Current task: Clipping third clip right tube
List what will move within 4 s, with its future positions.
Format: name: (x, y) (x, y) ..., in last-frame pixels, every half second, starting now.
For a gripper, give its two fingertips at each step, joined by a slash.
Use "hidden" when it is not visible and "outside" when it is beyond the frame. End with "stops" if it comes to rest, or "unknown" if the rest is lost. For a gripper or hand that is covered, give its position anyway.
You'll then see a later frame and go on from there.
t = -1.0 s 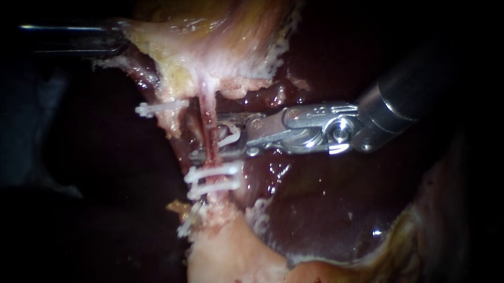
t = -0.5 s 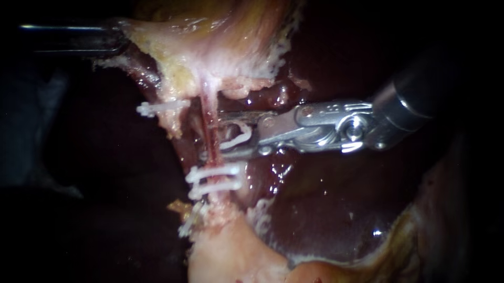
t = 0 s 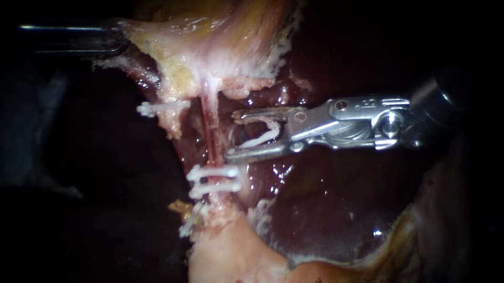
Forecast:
white surgical clip: (258, 133) (257, 141) (236, 135) (212, 134) (205, 134) (204, 132) (202, 129) (202, 120) (205, 112)
right gripper: (234, 116)/(226, 155) (230, 123)/(224, 164) (209, 119)/(201, 157) (184, 119)/(176, 156) (176, 119)/(168, 157) (169, 119)/(163, 159) (166, 119)/(162, 146) (165, 116)/(163, 128) (169, 108)/(168, 116)

